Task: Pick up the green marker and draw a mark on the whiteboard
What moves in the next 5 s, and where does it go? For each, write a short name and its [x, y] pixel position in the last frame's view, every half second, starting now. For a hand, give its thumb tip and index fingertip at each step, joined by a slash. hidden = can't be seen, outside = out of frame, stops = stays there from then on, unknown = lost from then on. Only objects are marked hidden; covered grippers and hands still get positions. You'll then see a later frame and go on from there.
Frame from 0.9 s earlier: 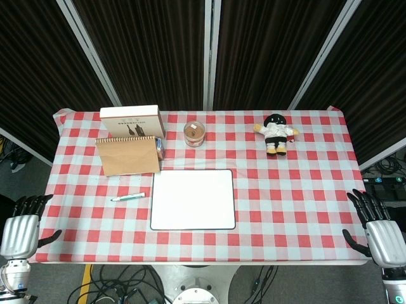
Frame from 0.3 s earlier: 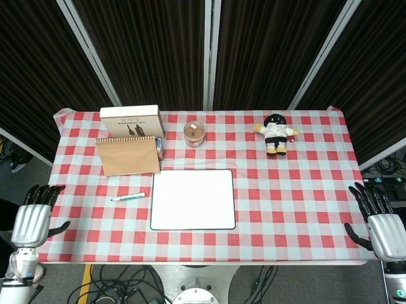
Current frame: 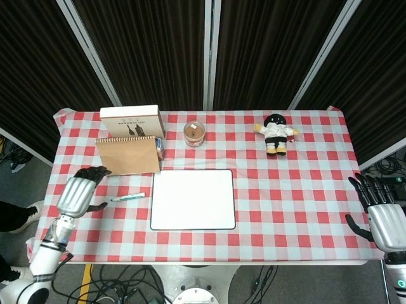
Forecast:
green and white marker: [128, 197] [128, 197] [128, 197] [128, 197] [128, 197] [139, 193] [163, 190] [180, 192] [181, 194] stops
left robot hand: [107, 203]/[110, 172] [138, 201]/[141, 183] [141, 205]/[143, 194] [134, 201]/[138, 196] [132, 201]/[136, 195] [141, 197]/[144, 190] [165, 193]/[166, 186] [184, 195]/[184, 187] [184, 196]/[184, 189] stops
right robot hand: [347, 215]/[349, 178] [348, 215]/[351, 177] [351, 217]/[354, 180] [350, 219]/[354, 181] [351, 219]/[355, 181] [352, 220]/[357, 182] [353, 222]/[359, 183] stops

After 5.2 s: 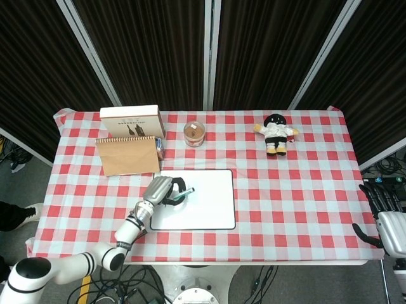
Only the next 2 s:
green and white marker: [180, 195] [194, 203] [162, 184] [123, 190] [124, 193]
left robot hand: [183, 198]/[182, 191] [199, 206]/[197, 199] [167, 187]/[166, 180] [126, 194]/[129, 186] [102, 194]/[102, 168]

